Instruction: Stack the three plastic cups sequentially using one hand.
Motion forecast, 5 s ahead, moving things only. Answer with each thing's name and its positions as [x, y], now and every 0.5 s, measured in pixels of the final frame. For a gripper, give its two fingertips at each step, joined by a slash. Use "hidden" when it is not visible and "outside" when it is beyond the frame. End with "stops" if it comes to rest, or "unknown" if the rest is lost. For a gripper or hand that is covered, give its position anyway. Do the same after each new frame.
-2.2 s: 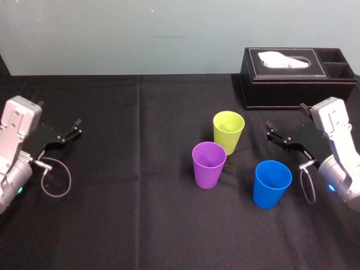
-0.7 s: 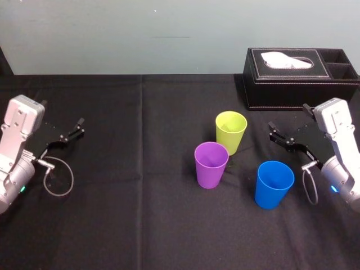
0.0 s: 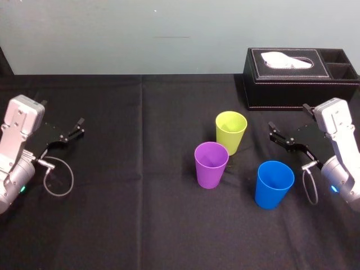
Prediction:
robot's right gripper: [270, 123]/[302, 107] [276, 111]/[308, 97] [299, 130]/[333, 116] [314, 173]/[346, 156] [307, 208]/[337, 187] [283, 210]/[311, 188] [274, 205]/[303, 185] [269, 197]/[299, 179] [263, 194]/[292, 175] [257, 190]/[287, 172] [257, 184]/[287, 168]

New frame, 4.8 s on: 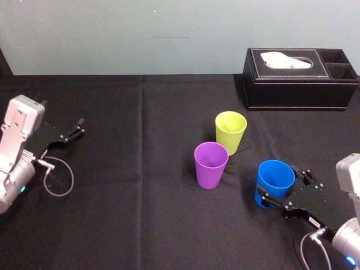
blue plastic cup: [274, 183] [273, 183] [273, 183] [274, 172] [274, 161] [264, 141] [251, 118] [240, 100] [235, 104] [233, 109] [234, 116]
robot's right gripper: [258, 186]/[288, 170] [255, 183]/[285, 167] [254, 183]/[284, 167] [257, 181]/[280, 169] [256, 166]/[278, 152] [256, 127]/[277, 115] [237, 102]/[258, 90] [225, 99]/[246, 86] [219, 102]/[239, 89] [219, 110]/[238, 97] [219, 115]/[238, 103]

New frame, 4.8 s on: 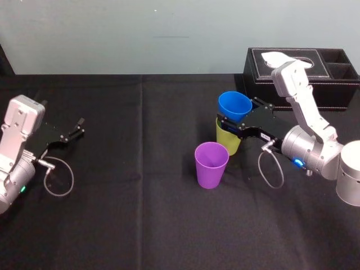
blue plastic cup: [233, 114] [234, 119] [234, 119] [233, 124] [231, 128] stops
robot's right gripper: [218, 114]/[238, 101] [219, 118]/[238, 106] [219, 119]/[238, 106] [216, 121]/[242, 104] [225, 115]/[253, 98] [248, 149]/[275, 132] [241, 183]/[266, 162] [217, 189]/[241, 165] [206, 184]/[230, 164] [199, 178]/[224, 158] [194, 173]/[220, 153]

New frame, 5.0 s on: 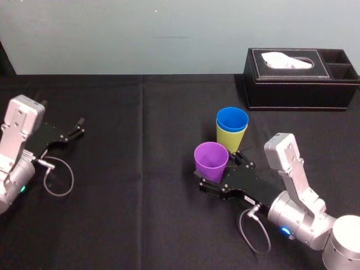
purple plastic cup: [211, 164] [211, 164] [211, 164] [211, 164] [211, 163] [218, 144] [230, 108] [235, 95] [235, 99] [234, 107] [232, 113]
robot's right gripper: [194, 173]/[220, 153] [193, 168]/[219, 148] [193, 167]/[219, 147] [194, 165]/[216, 148] [196, 164]/[214, 149] [202, 150]/[221, 134] [213, 103]/[235, 89] [221, 90]/[242, 78] [219, 96]/[240, 84] [219, 104]/[239, 93] [218, 110]/[238, 99]

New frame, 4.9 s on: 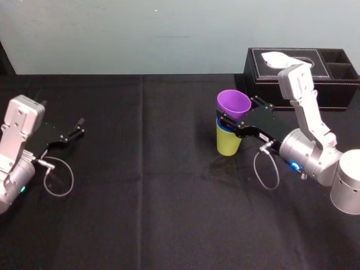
purple plastic cup: [232, 113] [230, 114] [228, 116] [229, 119] [230, 122] [230, 125] stops
robot's right gripper: [218, 110]/[238, 98] [218, 112]/[238, 100] [217, 114]/[237, 102] [218, 114]/[238, 102] [215, 116]/[241, 101] [215, 115]/[243, 99] [233, 99]/[264, 86] [266, 99]/[302, 92] [263, 110]/[297, 102] stops

